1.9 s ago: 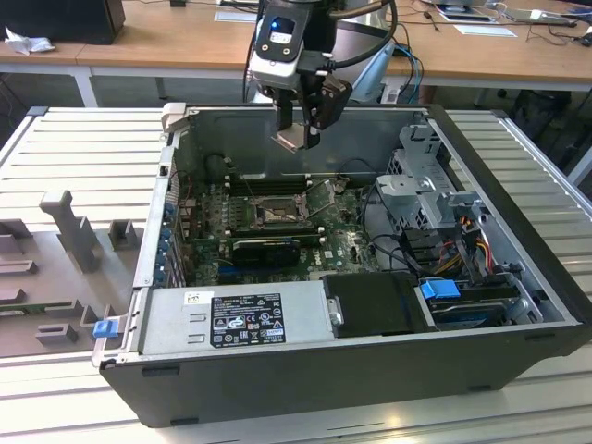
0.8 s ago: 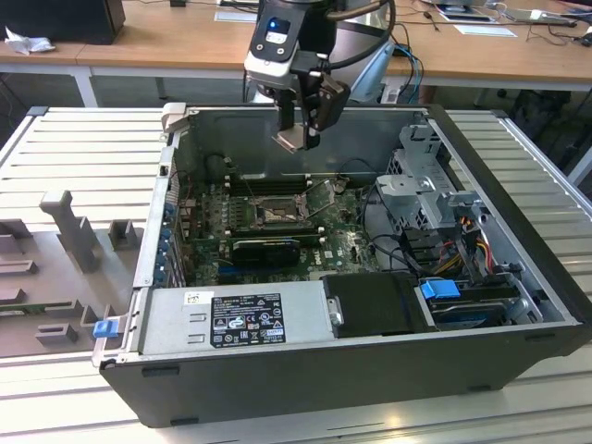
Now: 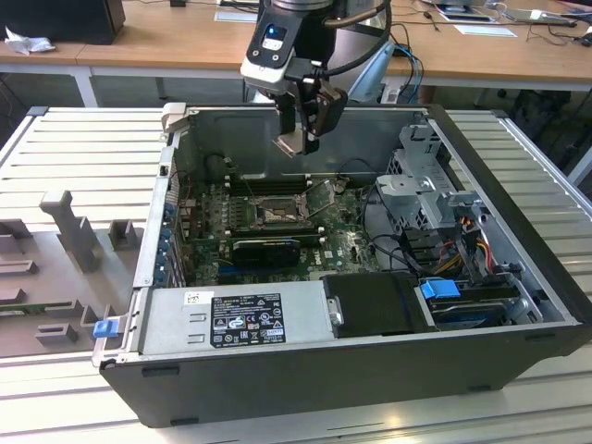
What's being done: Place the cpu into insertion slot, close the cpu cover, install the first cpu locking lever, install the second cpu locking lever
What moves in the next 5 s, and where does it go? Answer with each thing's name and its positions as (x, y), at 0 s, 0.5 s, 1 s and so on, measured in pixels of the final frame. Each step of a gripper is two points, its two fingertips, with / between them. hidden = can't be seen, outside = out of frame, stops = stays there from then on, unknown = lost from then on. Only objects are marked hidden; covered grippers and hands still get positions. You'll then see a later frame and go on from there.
silver cpu chip: (294, 141) (295, 145) (295, 150) (295, 153) (295, 154) (295, 156) (295, 156) (295, 157) (295, 160) (295, 164) (294, 170)
gripper: (308, 154)/(289, 137) (307, 157)/(291, 140) (306, 161)/(293, 142) (306, 164)/(293, 145) (305, 166)/(293, 148) (305, 167)/(294, 148) (304, 168)/(295, 149) (304, 169)/(295, 150) (303, 171)/(297, 151) (301, 176)/(297, 156) (301, 182)/(297, 163)

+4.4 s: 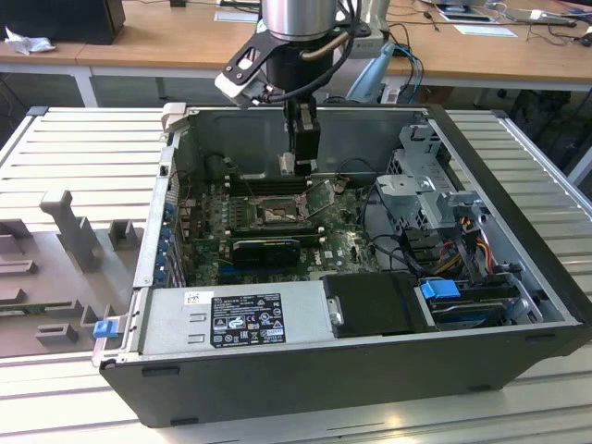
silver cpu chip: (295, 163) (294, 168) (294, 174) (293, 180) (292, 185) (291, 190) (290, 194) (290, 196) (287, 199) (283, 202) (282, 202)
gripper: (302, 174)/(297, 154) (301, 181)/(297, 161) (300, 185)/(296, 165) (300, 191)/(296, 171) (299, 197)/(296, 177) (298, 200)/(295, 180) (296, 207)/(293, 187) (296, 208)/(293, 189) (291, 210)/(288, 191) (288, 212)/(285, 193) (287, 211)/(283, 193)

